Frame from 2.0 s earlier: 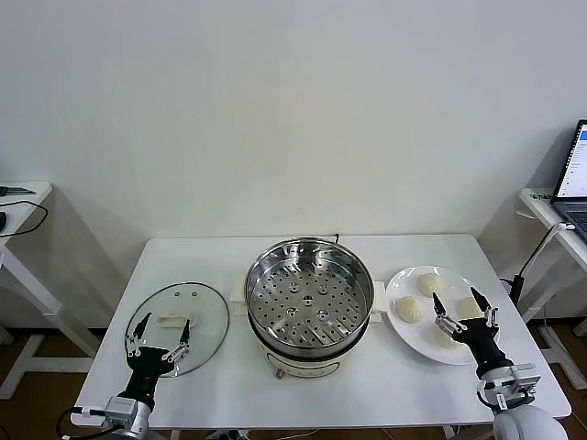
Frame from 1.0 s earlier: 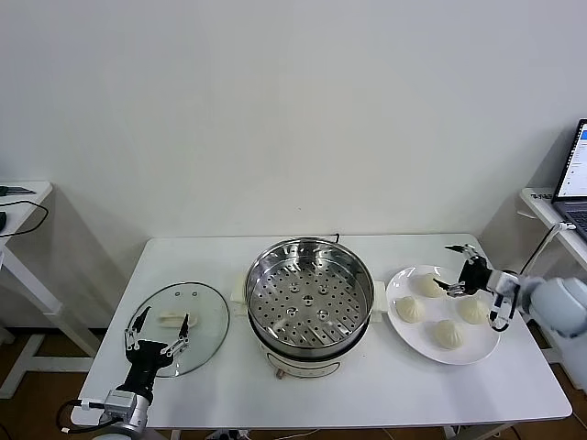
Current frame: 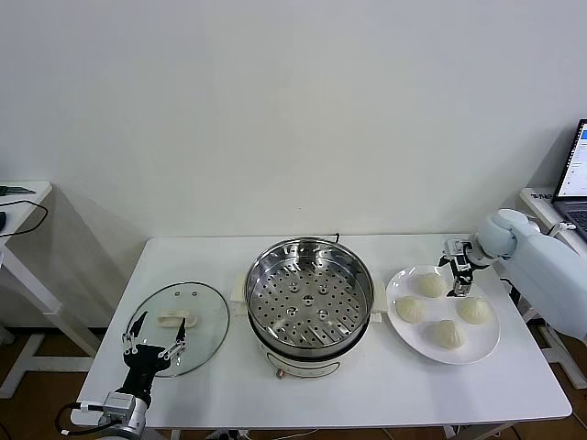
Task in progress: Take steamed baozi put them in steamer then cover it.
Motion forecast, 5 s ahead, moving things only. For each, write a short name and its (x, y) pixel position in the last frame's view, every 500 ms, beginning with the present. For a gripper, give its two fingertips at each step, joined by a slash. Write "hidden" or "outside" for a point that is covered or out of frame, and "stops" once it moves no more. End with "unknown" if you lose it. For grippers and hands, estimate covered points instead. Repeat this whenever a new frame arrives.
white baozi: (432, 285) (428, 284) (427, 284) (405, 267) (383, 251) (360, 234) (320, 251) (311, 264) (309, 270) stops
robot's left gripper: (144, 313)/(184, 320) (143, 317)/(183, 323) (144, 317)/(183, 323) (146, 316)/(186, 323) (143, 317)/(183, 324) (137, 317)/(177, 324) (130, 320)/(171, 328) (129, 322)/(169, 329) (130, 323)/(170, 330) (130, 324)/(170, 331) (136, 324)/(176, 332)
robot's right gripper: (443, 269)/(450, 297) (436, 271)/(443, 299) (435, 277)/(441, 297) (438, 262)/(446, 283) (403, 221)/(422, 241) (335, 236)/(363, 244) (308, 256)/(335, 259) (303, 267)/(329, 269) (300, 270)/(329, 272) (305, 260)/(340, 265) (375, 243)/(408, 265)

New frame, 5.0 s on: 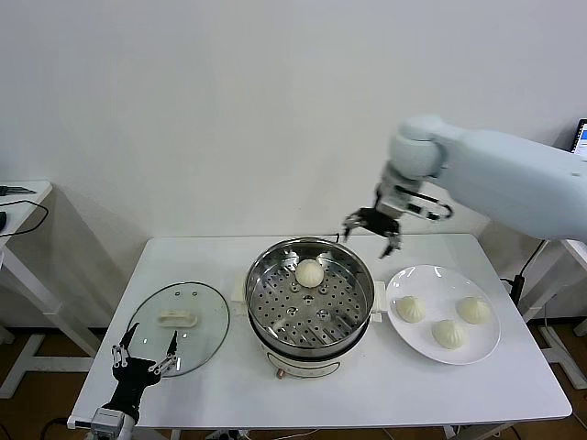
white baozi: (410, 309) (410, 309) (410, 309) (410, 309) (409, 309) (408, 310) (421, 294) (402, 278) (353, 263) (311, 276) (277, 289)
robot's left gripper: (136, 324)/(176, 332) (144, 323)/(184, 332) (148, 325)/(188, 334) (148, 326)/(188, 335) (148, 326)/(187, 335) (148, 327)/(187, 336) (149, 325)/(188, 334) (147, 321)/(187, 332) (143, 316)/(183, 326) (138, 315)/(179, 324) (137, 315)/(178, 324)
robot's right gripper: (375, 243)/(408, 265) (422, 270)/(443, 301) (426, 286)/(438, 317) (419, 295)/(428, 325) (416, 300)/(422, 325) (416, 302)/(421, 324) (432, 287)/(438, 310) (411, 254)/(419, 281) (350, 253)/(357, 280) (304, 265)/(310, 290) (283, 280)/(288, 305)

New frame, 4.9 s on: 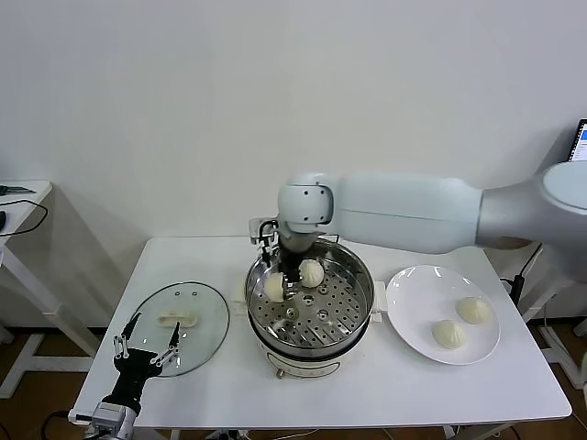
white baozi: (278, 287) (273, 298) stops
white baozi: (448, 334) (448, 334) (448, 334) (448, 334) (448, 334) (448, 334) (448, 334) (448, 329) (448, 316) (415, 267) (362, 257)
robot's right gripper: (285, 277)/(290, 302) (282, 277)/(288, 310) (348, 256)/(354, 291) (440, 273)/(448, 309) (460, 300)/(473, 333) (455, 314)/(466, 347) (449, 321)/(459, 352) (449, 325)/(457, 349) (449, 307)/(458, 332) (407, 248)/(423, 273) (346, 249)/(373, 264)

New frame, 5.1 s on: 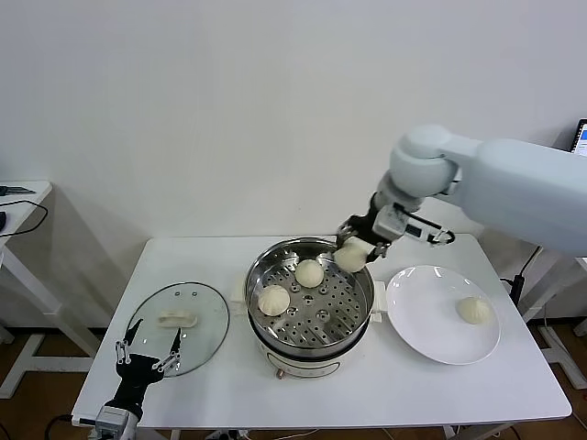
white baozi: (350, 258) (321, 287) (314, 310) (310, 325) stops
white baozi: (473, 310) (473, 310) (473, 310) (473, 310) (473, 310) (473, 310) (473, 310) (473, 310) (473, 310) (472, 307) (467, 295)
robot's right gripper: (337, 255)/(365, 266) (309, 292)/(339, 293) (302, 314)/(332, 313) (299, 326)/(332, 325) (307, 295)/(346, 302) (394, 262)/(424, 290) (463, 269)/(482, 301) (477, 284)/(491, 315) (475, 295)/(489, 326) (473, 299)/(485, 326) (474, 300)/(484, 323)

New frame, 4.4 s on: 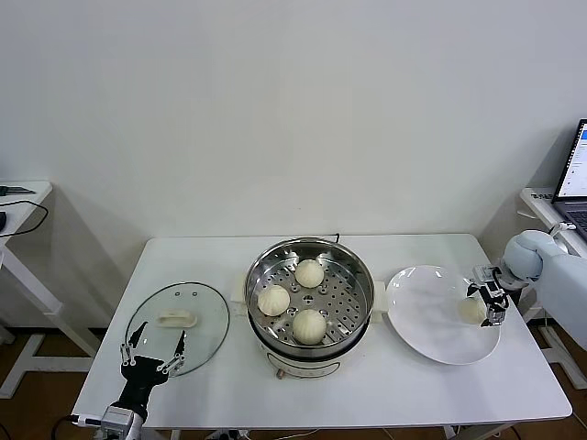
white baozi: (473, 310) (468, 297) (463, 285) (429, 268) (378, 267) (352, 282) (342, 291) (338, 295) stops
robot's left gripper: (144, 323)/(183, 332) (144, 323)/(184, 331) (145, 321)/(184, 330) (142, 319)/(182, 329) (139, 316)/(179, 325) (133, 316)/(174, 325) (133, 318)/(173, 326) (133, 320)/(173, 328) (135, 316)/(175, 325) (128, 304)/(170, 312) (126, 297)/(169, 304)
robot's right gripper: (474, 298)/(486, 327) (473, 301)/(484, 324) (472, 281)/(480, 305) (425, 253)/(434, 280) (376, 256)/(386, 284) (352, 270)/(363, 295) (342, 281)/(353, 305) (336, 275)/(350, 306) (348, 239)/(356, 273) (372, 190)/(359, 224) (433, 183)/(398, 199)

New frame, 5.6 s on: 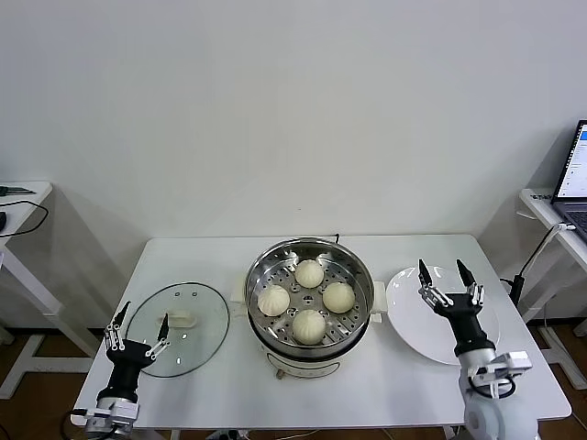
glass lid with white handle: (177, 329) (177, 329) (177, 329) (177, 329) (177, 329) (174, 328) (156, 315) (156, 288) (211, 280) (271, 280) (298, 281)
robot's left gripper: (127, 303)/(167, 315) (153, 314)/(171, 334) (161, 309)/(171, 329) (169, 299)/(177, 318) (174, 291)/(180, 308) (179, 300)/(180, 305) (160, 288)/(161, 290) (142, 249)/(144, 253) (207, 242)/(209, 246) (269, 241)/(270, 244) (299, 243)/(299, 247)
robot's right gripper: (463, 265)/(427, 264) (459, 282)/(423, 278) (459, 289)/(422, 284) (457, 294)/(421, 289) (454, 297)/(418, 293) (451, 298)/(415, 294) (448, 293)/(413, 289) (448, 291)/(412, 287) (455, 297)/(419, 292) (454, 301)/(417, 296) (446, 303)/(410, 299)

